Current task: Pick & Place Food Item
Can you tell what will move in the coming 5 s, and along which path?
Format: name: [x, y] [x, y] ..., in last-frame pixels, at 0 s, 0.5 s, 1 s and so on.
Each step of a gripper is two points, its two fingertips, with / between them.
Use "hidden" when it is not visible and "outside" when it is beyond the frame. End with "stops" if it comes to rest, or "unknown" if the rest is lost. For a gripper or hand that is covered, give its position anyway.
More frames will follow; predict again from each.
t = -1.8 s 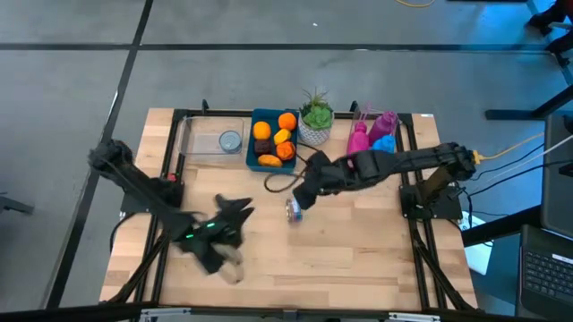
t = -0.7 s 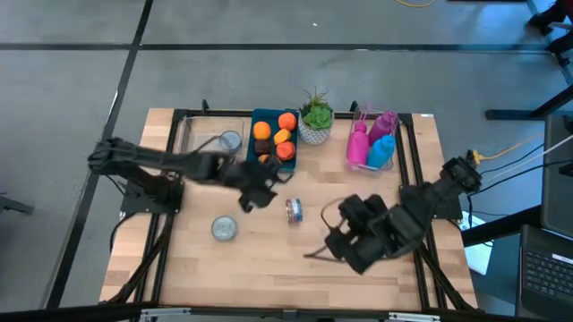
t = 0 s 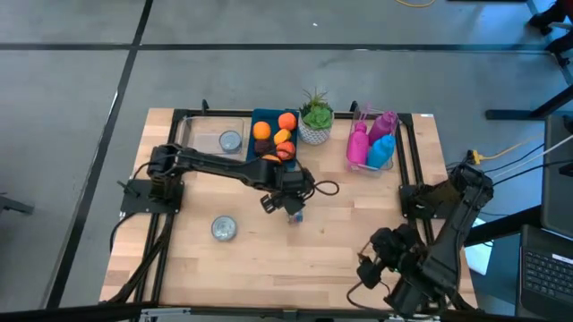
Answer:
robot's left gripper: [303, 193]/[291, 201] [305, 189]/[293, 198] [306, 192]/[294, 200] [304, 195]/[292, 204] [301, 204]/[288, 212] [303, 208]/[290, 216] [302, 207]/[289, 215] [303, 197]/[292, 206] [299, 194]/[288, 203] [294, 213]/[285, 221] [283, 224]/[275, 233]

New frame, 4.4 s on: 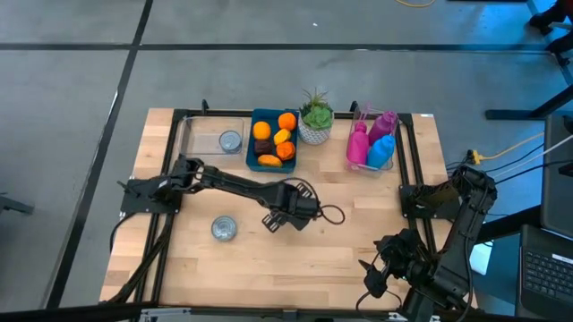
small metal food can: hidden hidden hidden hidden [268, 226] [268, 226] [268, 226] [265, 229] [261, 232] [256, 231] [249, 224]
robot's left gripper: [295, 209]/[286, 217] [287, 224]/[279, 233] [271, 226]/[265, 235] [268, 212]/[265, 224] [247, 214]/[248, 224] [250, 210]/[251, 218] [255, 218]/[257, 226] [258, 219]/[259, 227] [257, 220]/[259, 228] [250, 218]/[253, 226] [243, 210]/[246, 217]
robot's right gripper: [360, 260]/[374, 243] [360, 260]/[374, 242] [358, 260]/[372, 241] [341, 241]/[356, 225] [306, 226]/[318, 209] [290, 222]/[301, 207] [284, 224]/[294, 210] [271, 234]/[280, 219] [261, 249]/[266, 231] [264, 246]/[269, 229] [264, 245]/[270, 228]

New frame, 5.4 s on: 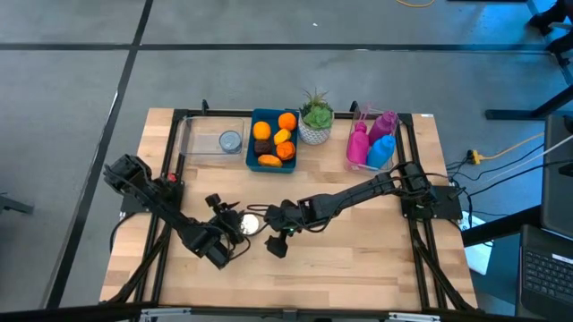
small metal food can: [249, 224] [249, 225] [255, 225] [272, 221] [278, 219] [269, 222] [269, 224] [272, 224] stops
robot's left gripper: [240, 204]/[244, 211] [241, 206]/[245, 213] [249, 214]/[252, 222] [265, 208]/[266, 216] [282, 202]/[282, 210] [270, 210]/[269, 219] [259, 215]/[259, 224] [258, 213]/[258, 222] [262, 212]/[262, 220] [268, 212]/[267, 220] [267, 214]/[267, 222]
robot's right gripper: [265, 243]/[271, 226] [266, 242]/[272, 224] [267, 242]/[273, 225] [288, 230]/[298, 212] [301, 232]/[314, 215] [301, 228]/[313, 210] stops

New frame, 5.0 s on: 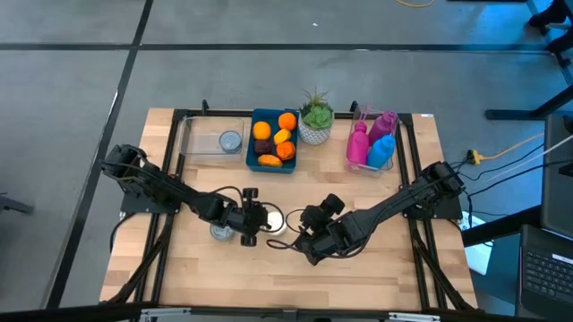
robot's left gripper: [267, 214]/[267, 222] [268, 214]/[268, 223] [266, 210]/[266, 218] [265, 209]/[265, 217] [266, 208]/[266, 216] [266, 208]/[266, 217] [264, 207]/[265, 216] [266, 209]/[266, 217] [262, 208]/[263, 216] [256, 203]/[258, 210] [256, 202]/[258, 210]

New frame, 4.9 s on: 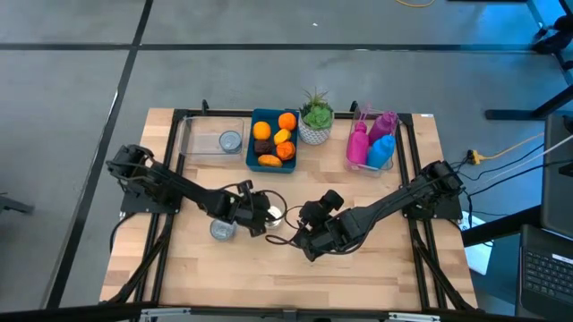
robot's left gripper: [255, 202]/[257, 210] [255, 197]/[257, 205] [260, 207]/[261, 213] [258, 213]/[258, 215] [250, 209]/[251, 211] [240, 203]/[241, 204] [248, 215]/[249, 216] [256, 221]/[256, 223] [258, 220]/[258, 221] [256, 216]/[257, 218] [255, 215]/[255, 217]
robot's right gripper: [298, 220]/[311, 203] [298, 218]/[311, 202] [294, 214]/[306, 197] [289, 208]/[295, 197] [276, 214]/[281, 204] [266, 216]/[270, 205] [269, 218]/[273, 207] [276, 214]/[280, 204] [279, 213]/[283, 203] [280, 216]/[284, 207] [283, 215]/[284, 213]

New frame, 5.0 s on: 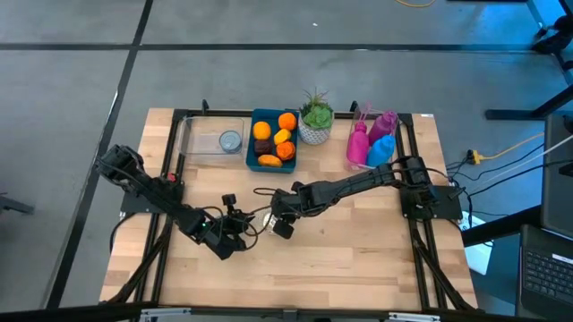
small metal food can: [273, 222] [274, 222] [276, 221] [276, 217] [275, 199] [275, 199] [276, 198] [278, 197] [276, 197] [273, 197] [274, 203]
robot's left gripper: [255, 215]/[255, 217] [254, 215]/[255, 217] [254, 215]/[254, 217] [250, 213]/[250, 215] [245, 215]/[246, 217] [258, 209]/[259, 211] [268, 194]/[268, 205] [271, 185]/[272, 194] [262, 184]/[265, 192] [252, 185]/[255, 192] [252, 188]/[256, 195]
robot's right gripper: [283, 215]/[284, 213] [283, 218]/[283, 217] [282, 215]/[282, 214] [279, 208]/[279, 208] [272, 194]/[272, 194] [283, 189]/[283, 188] [302, 194]/[305, 188] stops

